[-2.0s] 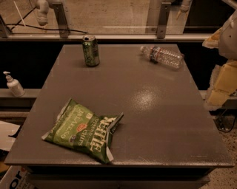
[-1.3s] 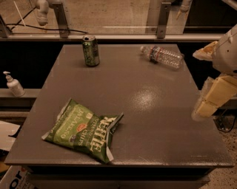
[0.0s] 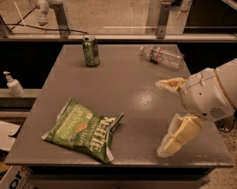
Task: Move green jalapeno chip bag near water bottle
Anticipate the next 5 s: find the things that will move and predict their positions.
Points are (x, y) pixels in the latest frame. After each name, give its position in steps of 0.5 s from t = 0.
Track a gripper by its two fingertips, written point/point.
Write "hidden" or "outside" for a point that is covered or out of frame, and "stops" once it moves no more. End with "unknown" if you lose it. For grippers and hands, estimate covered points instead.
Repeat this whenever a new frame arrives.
green jalapeno chip bag: (84, 131) (84, 131) (84, 131) (84, 131) (84, 131) (83, 132) (81, 130) (85, 127) (94, 123) (113, 112) (139, 98)
robot gripper with yellow fingers: (156, 84)/(161, 154) (151, 86)/(150, 153) (141, 89)/(136, 154) (129, 95)/(122, 158) (120, 102)/(111, 165) (114, 110)/(102, 164) (107, 121)/(98, 150) (111, 127)/(107, 139) (120, 122)/(118, 128) (139, 108)/(137, 114) (163, 92)/(161, 98)

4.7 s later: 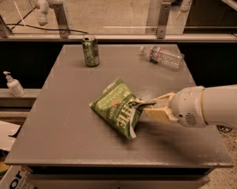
green jalapeno chip bag: (120, 108) (139, 98) (143, 92) (148, 85) (153, 82) (157, 79) (162, 77) (164, 76) (164, 77) (160, 77) (158, 78)
robot gripper with yellow fingers: (146, 103)/(144, 109) (163, 92)/(161, 98) (167, 86)/(165, 92) (172, 79)/(171, 85) (176, 78)/(174, 83) (180, 76)/(178, 80) (184, 73)/(183, 78) (186, 73)/(185, 77) (186, 74)/(185, 79) (187, 74)/(181, 84) (193, 70)/(175, 91)

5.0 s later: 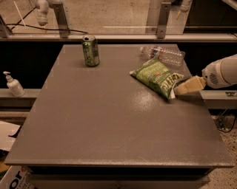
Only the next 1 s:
robot gripper with yellow fingers: (193, 70)/(175, 91) (200, 68)/(179, 91) (213, 65)/(191, 89)

